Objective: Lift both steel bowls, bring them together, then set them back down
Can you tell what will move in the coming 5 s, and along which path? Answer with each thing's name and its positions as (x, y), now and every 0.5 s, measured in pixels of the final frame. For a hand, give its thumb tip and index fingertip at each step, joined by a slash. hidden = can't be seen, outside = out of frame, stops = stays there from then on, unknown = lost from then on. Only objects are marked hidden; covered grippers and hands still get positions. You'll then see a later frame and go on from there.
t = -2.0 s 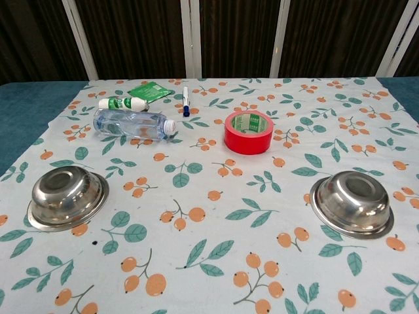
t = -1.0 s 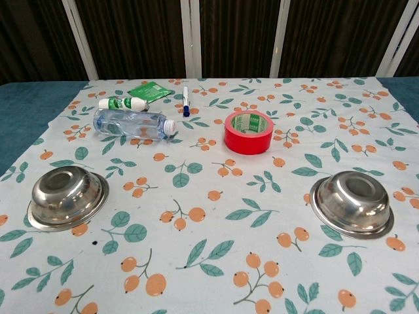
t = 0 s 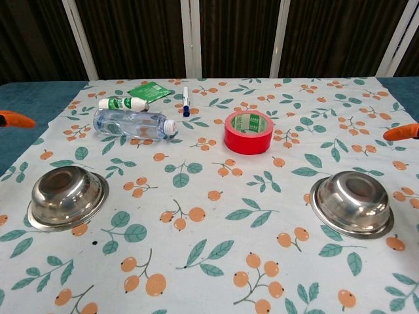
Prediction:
steel bowl: (68, 198) (68, 198) (69, 198) (71, 196) (73, 195) (71, 193) (71, 193) (72, 192) (71, 191) (72, 190) (71, 187)
steel bowl: (352, 205) (352, 205) (352, 205) (352, 205) (352, 205) (355, 209) (355, 210) (354, 214) (351, 216) (348, 217) (343, 212)
left robot hand: (0, 193)/(35, 124) (38, 219)/(76, 147) (54, 226)/(90, 156) (58, 226)/(93, 156) (60, 226)/(94, 157) (56, 222)/(88, 158) (57, 222)/(91, 154) (58, 222)/(93, 154) (58, 222)/(92, 154) (60, 221)/(93, 156) (58, 217)/(91, 155)
right robot hand: (418, 213)/(384, 137) (405, 229)/(361, 152) (386, 227)/(347, 155) (373, 228)/(336, 165) (352, 226)/(319, 167) (355, 233)/(322, 177) (358, 225)/(326, 173) (358, 229)/(328, 178) (353, 231)/(326, 183) (351, 232)/(324, 185) (347, 227)/(321, 179)

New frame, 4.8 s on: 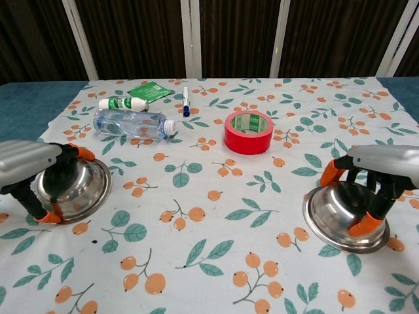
steel bowl: (73, 189) (67, 183) (68, 150) (78, 118) (64, 66) (75, 54) (96, 52) (113, 50) (118, 45) (131, 46) (150, 48)
steel bowl: (346, 217) (339, 204) (339, 167) (329, 119) (341, 63) (347, 31) (312, 35) (280, 37) (264, 33) (249, 40) (233, 47)
left robot hand: (60, 220)/(94, 158) (54, 213)/(87, 151) (60, 185)/(88, 115) (79, 158)/(103, 77) (71, 115)/(101, 43) (88, 106)/(113, 27) (112, 106)/(131, 22) (131, 106)/(146, 17) (137, 105)/(153, 10) (152, 105)/(165, 9) (174, 107)/(181, 7)
right robot hand: (349, 232)/(322, 185) (344, 219)/(319, 171) (346, 181)/(323, 131) (336, 132)/(316, 77) (357, 63)/(350, 23) (384, 14)/(373, 0) (334, 25)/(333, 0) (289, 33)/(297, 0) (270, 30)/(280, 0) (254, 35)/(265, 0) (238, 40)/(250, 1)

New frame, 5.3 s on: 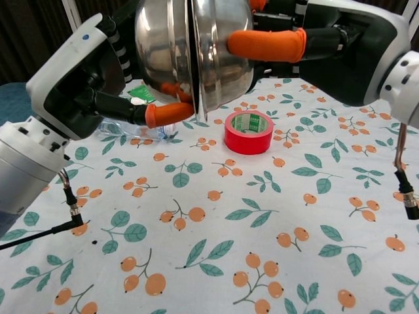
steel bowl: (168, 50) (179, 48) (115, 22) (117, 32) (156, 48) (166, 48) (137, 38) (108, 47) (106, 95) (92, 139) (79, 167)
steel bowl: (223, 50) (233, 44) (283, 25) (275, 29) (245, 44) (222, 50) (260, 39) (306, 56) (323, 104) (326, 146) (330, 170)
left robot hand: (193, 109)/(193, 5) (206, 110)/(202, 2) (141, 79)/(145, 0) (142, 90)/(147, 0) (181, 111)/(185, 0) (196, 108)/(190, 0) (166, 98)/(164, 0) (126, 107)/(139, 3) (101, 143)/(134, 49) (76, 176)/(122, 102) (58, 201)/(109, 137)
right robot hand: (228, 43)/(239, 3) (237, 26)/(247, 0) (295, 16)/(300, 0) (289, 16)/(295, 0) (254, 31)/(263, 0) (226, 42)/(238, 3) (269, 30)/(275, 1) (318, 64)/(298, 9) (344, 125)/(301, 57) (349, 171)/(297, 107) (353, 194)/(300, 137)

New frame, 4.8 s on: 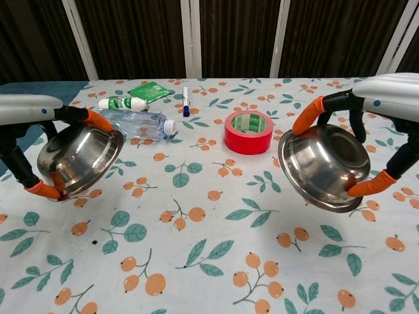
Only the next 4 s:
steel bowl: (81, 160) (77, 178) (78, 187) (77, 191) (83, 203) stops
steel bowl: (324, 167) (339, 173) (354, 180) (356, 192) (358, 202) (357, 206) stops
left robot hand: (60, 195)/(111, 129) (55, 210)/(107, 149) (54, 218)/(106, 160) (53, 222)/(105, 165) (50, 218)/(102, 161) (48, 215)/(103, 152) (6, 188)/(63, 109) outside outside
right robot hand: (348, 192)/(295, 132) (362, 196)/(309, 144) (377, 201)/(323, 154) (377, 213)/(325, 166) (380, 220)/(330, 174) (392, 224)/(333, 167) (389, 163)/(356, 94) outside outside

